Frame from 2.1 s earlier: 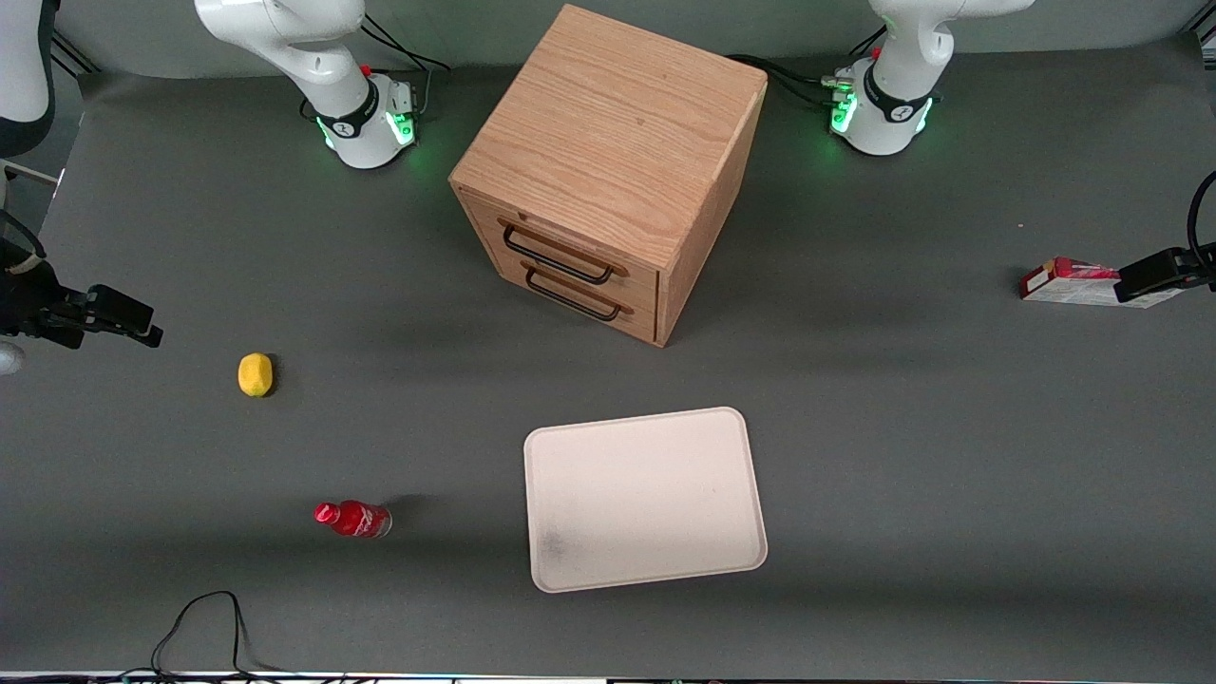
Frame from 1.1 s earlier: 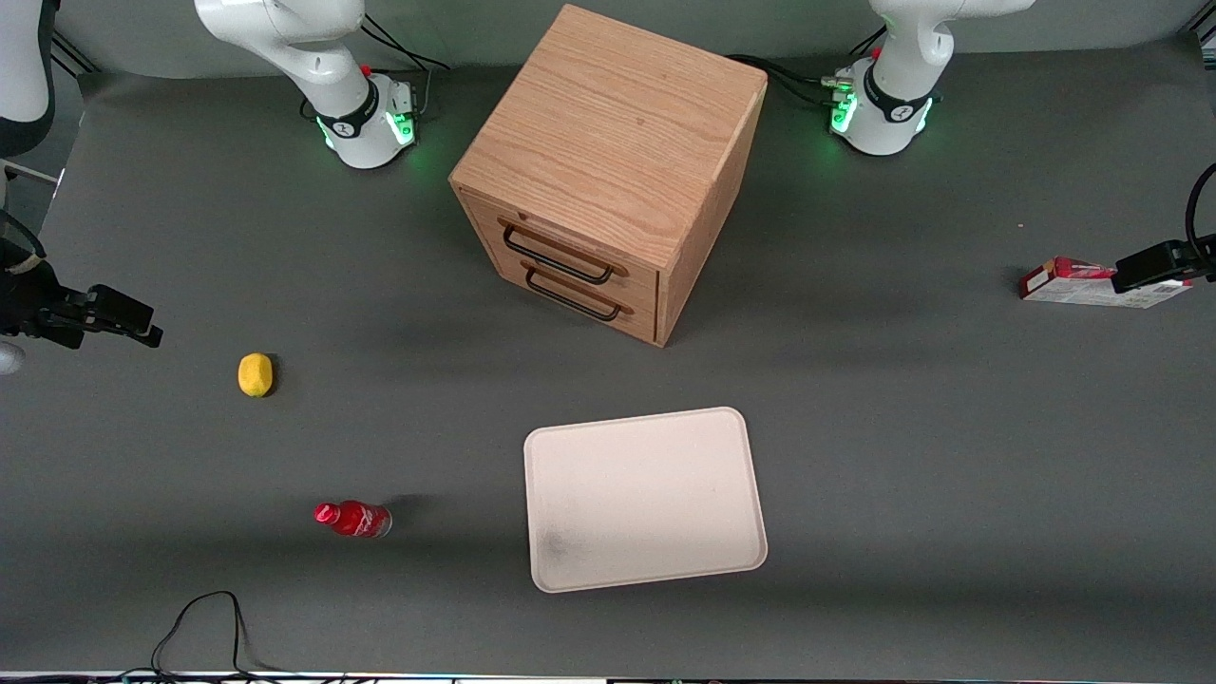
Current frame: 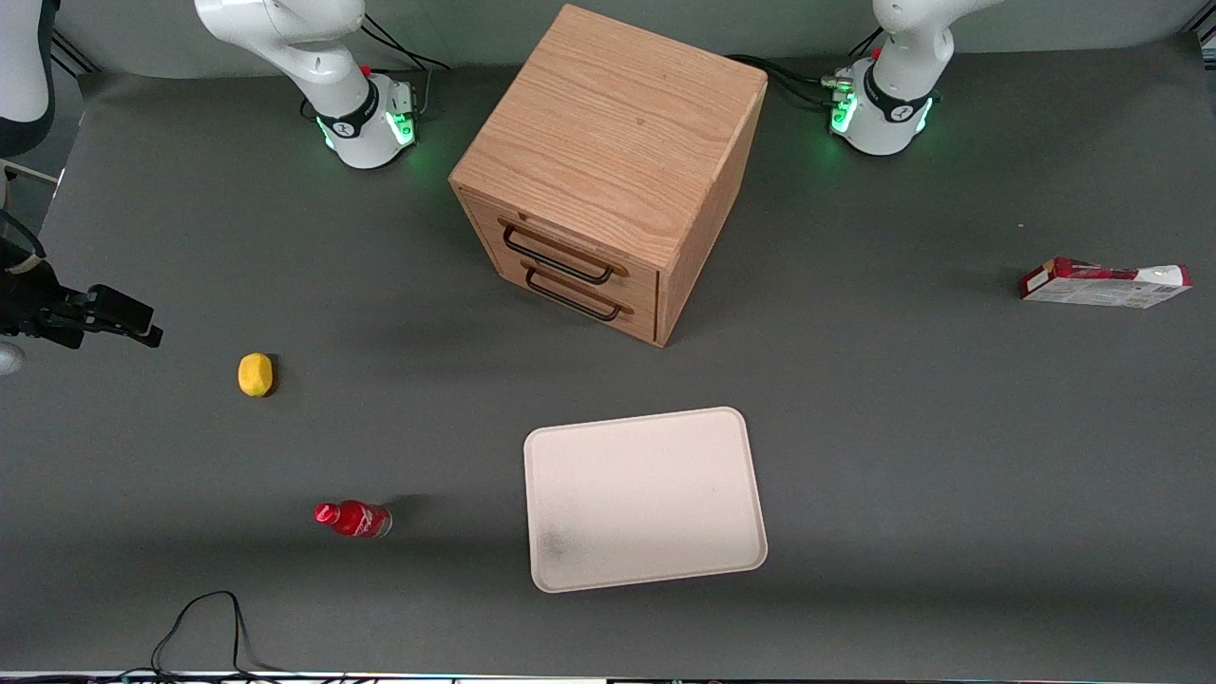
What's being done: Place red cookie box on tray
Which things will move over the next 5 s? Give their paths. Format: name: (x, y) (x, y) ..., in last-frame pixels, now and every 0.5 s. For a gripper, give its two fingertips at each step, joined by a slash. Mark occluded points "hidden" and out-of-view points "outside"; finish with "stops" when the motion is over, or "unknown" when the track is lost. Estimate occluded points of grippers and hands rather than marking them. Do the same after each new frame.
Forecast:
red cookie box: (1106, 283) (1106, 283) (1106, 283) (1106, 283) (1106, 283) (1106, 283) (1106, 283) (1105, 281) (1104, 278) (1144, 267) (1194, 254)
gripper: outside outside outside outside (1165, 214)/(1177, 265) (1135, 228)/(1145, 275) (1118, 243)/(1128, 287) (1112, 261)/(1118, 287) (1113, 275)/(1114, 277) (1137, 272)/(1138, 274) outside

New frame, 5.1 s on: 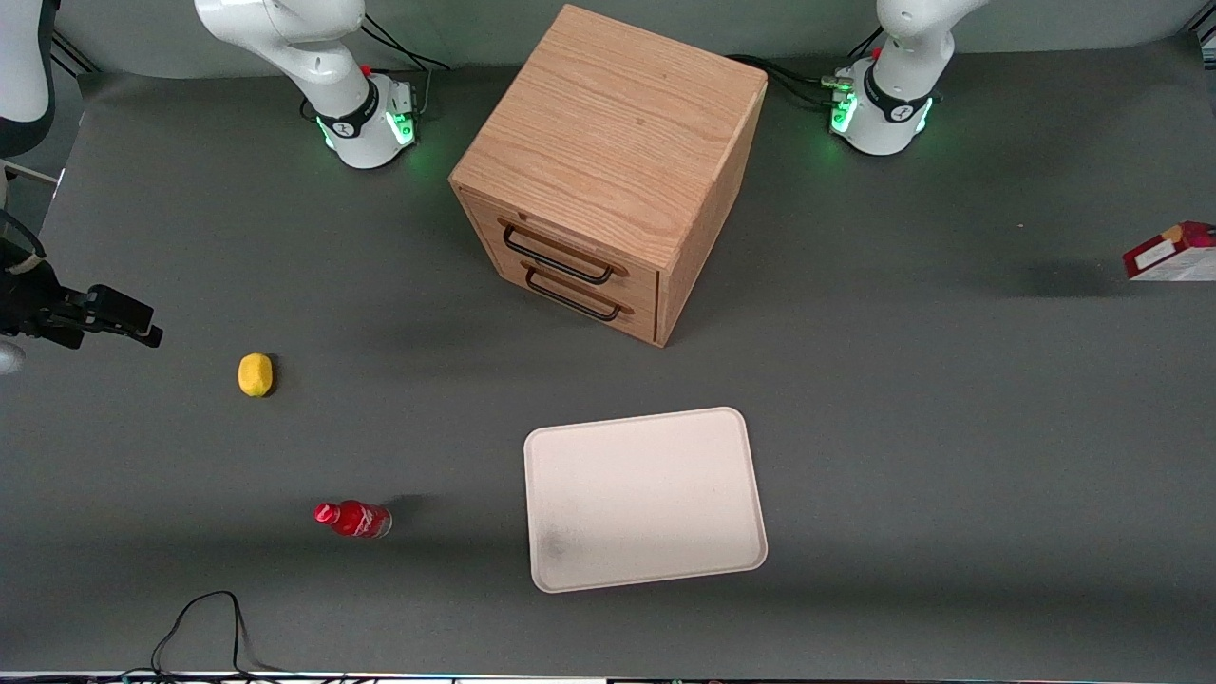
red cookie box: (1201, 253) (1204, 299) (1207, 344) (1155, 362) (1023, 388) (870, 441) (786, 472) (753, 477) (736, 477) stops
gripper: outside outside outside (1197, 341)/(1202, 342) (1017, 371)/(1020, 372) (860, 442)/(864, 443) (781, 466)/(784, 465) (752, 477)/(755, 476) (728, 469)/(731, 469) (719, 478)/(739, 473) (704, 481)/(757, 470)

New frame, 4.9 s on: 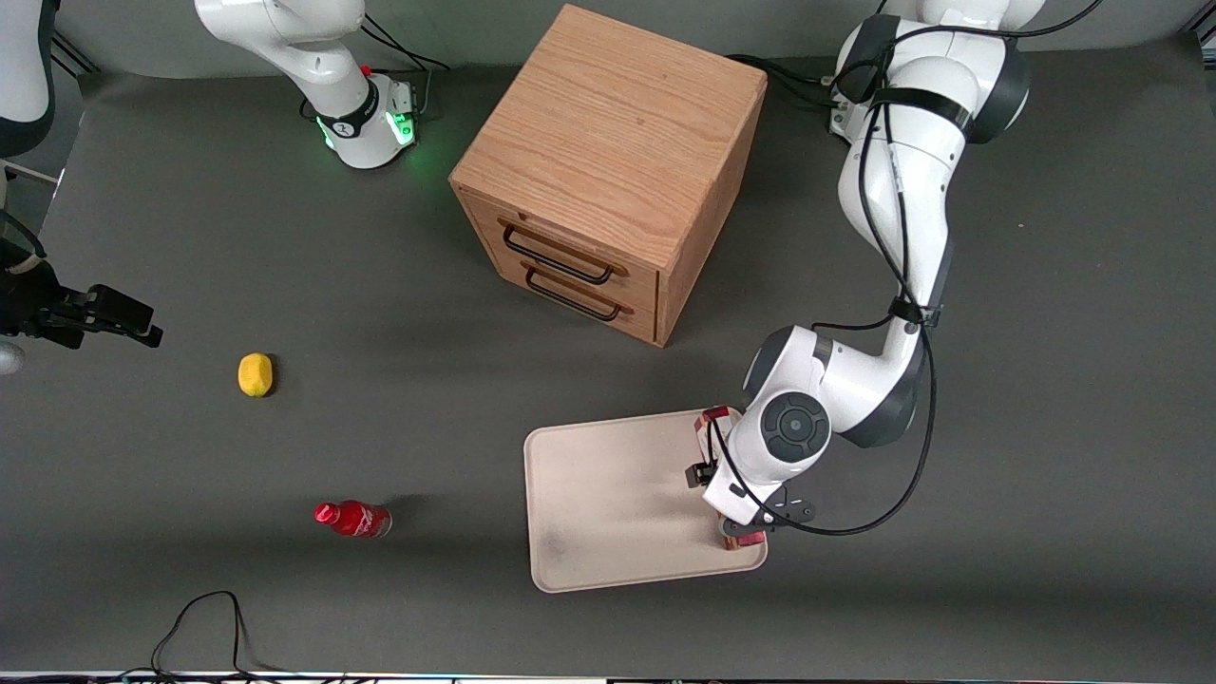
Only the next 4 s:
gripper: (706, 481)/(755, 470) (706, 482)/(759, 471) (738, 467)/(797, 455) (870, 443)/(938, 431) (1038, 383)/(1110, 361) (1127, 311)/(1203, 291) (1064, 261)/(1141, 247) (1087, 253)/(1164, 237) (1083, 260)/(1161, 245)

